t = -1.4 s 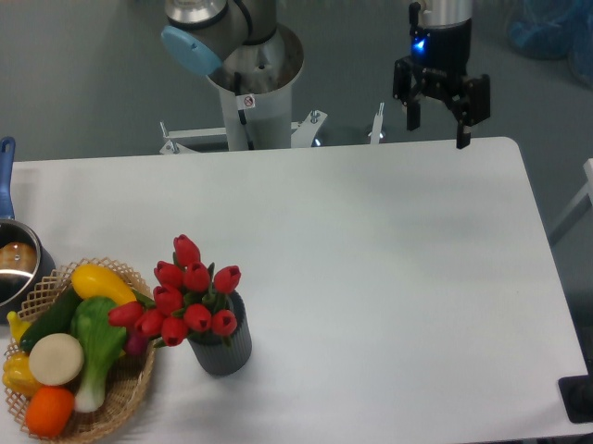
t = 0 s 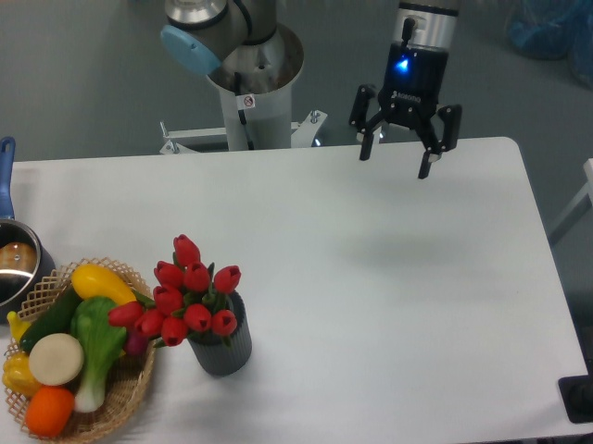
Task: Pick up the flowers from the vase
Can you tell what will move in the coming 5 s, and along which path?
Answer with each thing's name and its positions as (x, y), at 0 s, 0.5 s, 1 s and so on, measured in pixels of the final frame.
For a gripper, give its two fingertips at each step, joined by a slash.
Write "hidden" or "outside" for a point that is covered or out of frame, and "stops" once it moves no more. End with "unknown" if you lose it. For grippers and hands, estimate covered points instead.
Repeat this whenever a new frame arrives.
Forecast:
red tulip bouquet: (185, 301) (185, 301) (185, 301) (185, 301) (185, 301) (185, 301) (185, 301) (185, 301) (184, 301) (178, 298) (170, 297)
gripper: (418, 178)/(363, 161) (374, 203)/(322, 179) (308, 251)/(266, 216) (267, 271)/(230, 231) (263, 284)/(226, 241) (264, 313)/(228, 267) (248, 324)/(215, 277) (237, 329)/(207, 281) (221, 329)/(193, 280) (210, 329)/(183, 279) (197, 327)/(178, 290)

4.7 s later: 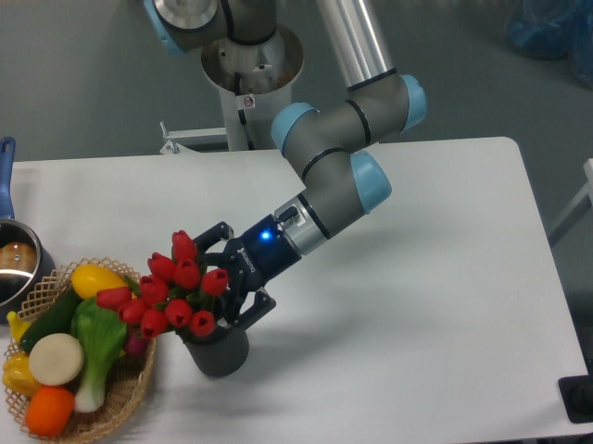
red tulip bouquet: (173, 296) (168, 297) (173, 301) (175, 297) (174, 286) (175, 270) (177, 250) (176, 215) (181, 182) (229, 162) (291, 160)
gripper: (203, 329)/(178, 278) (193, 324)/(179, 297) (194, 322)/(186, 307) (199, 318)/(190, 301) (194, 310)/(183, 291) (197, 295)/(185, 276) (198, 280)/(185, 260) (183, 251)/(170, 231) (198, 214)/(182, 193) (247, 193)/(228, 175) (318, 192)/(296, 176)

